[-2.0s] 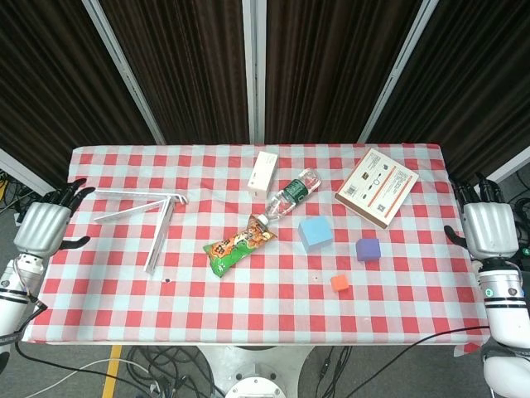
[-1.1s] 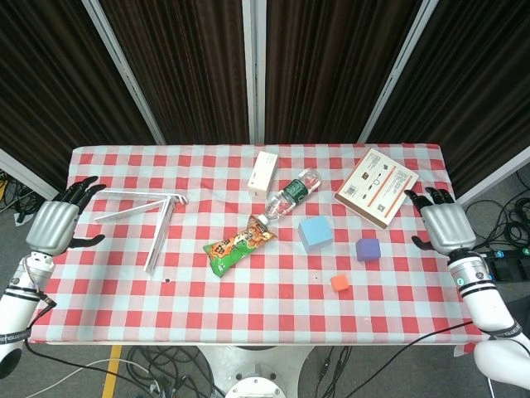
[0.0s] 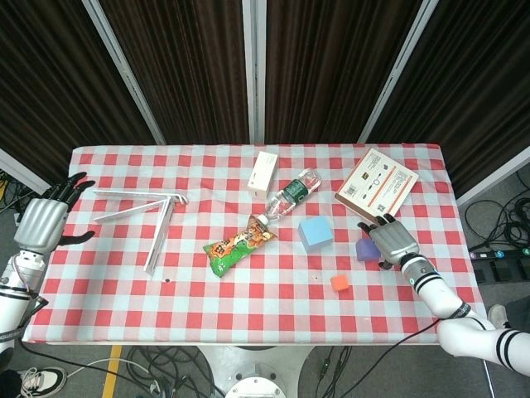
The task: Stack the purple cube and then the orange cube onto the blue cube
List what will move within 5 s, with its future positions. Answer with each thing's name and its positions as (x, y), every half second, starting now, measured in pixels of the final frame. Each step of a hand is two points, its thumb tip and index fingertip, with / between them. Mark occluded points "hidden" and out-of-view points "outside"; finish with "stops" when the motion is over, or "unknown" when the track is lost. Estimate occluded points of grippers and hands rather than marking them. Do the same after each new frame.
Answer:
purple cube: (368, 250) (368, 250) (369, 250) (356, 233) (334, 221) (323, 221) (320, 224) stops
left robot hand: (94, 232)/(94, 182) (89, 231)/(89, 181) (89, 231)/(89, 181) (89, 231)/(88, 180) (88, 229)/(86, 178) (86, 226)/(84, 175) (86, 224)/(83, 174) (86, 222)/(82, 173) (86, 222)/(83, 172) (89, 223)/(86, 174) (87, 226)/(85, 176)
right robot hand: (379, 265)/(359, 225) (373, 263)/(354, 225) (373, 260)/(354, 222) (360, 244)/(341, 203) (340, 231)/(318, 191) (330, 230)/(306, 194) (328, 232)/(301, 198) (328, 234)/(297, 199) (337, 243)/(304, 206) (355, 266)/(323, 229) (361, 286)/(331, 250)

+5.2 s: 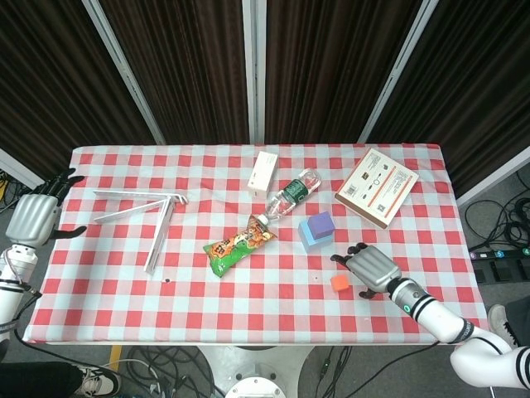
orange cube: (340, 283) (340, 283) (340, 283) (340, 283) (340, 283) (339, 272) (336, 254) (325, 218) (320, 214) (326, 218) (326, 217)
left robot hand: (85, 228)/(84, 177) (80, 229)/(77, 180) (77, 229)/(73, 179) (75, 229)/(71, 179) (74, 230)/(71, 180) (76, 229)/(72, 179) (78, 228)/(75, 178) (79, 225)/(76, 174) stops
right robot hand: (360, 294)/(331, 258) (351, 294)/(324, 259) (344, 293)/(319, 260) (344, 294)/(319, 262) (343, 292)/(320, 262) (342, 281)/(319, 251) (339, 263)/(317, 231) (327, 228)/(307, 194) (323, 222)/(304, 193) (329, 226)/(309, 197) (328, 226)/(309, 197)

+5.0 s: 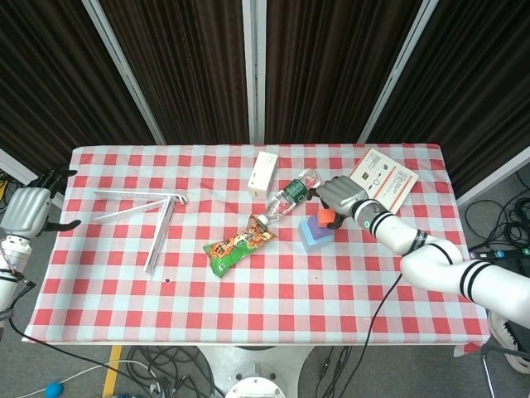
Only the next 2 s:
left robot hand: (79, 221)/(76, 172) (80, 221)/(77, 171) (80, 220)/(78, 170) (82, 219)/(79, 169) (89, 224)/(87, 174)
right robot hand: (328, 226)/(309, 197) (326, 226)/(307, 198) (329, 229)/(306, 193) (346, 212)/(321, 170) (409, 202)/(407, 148)

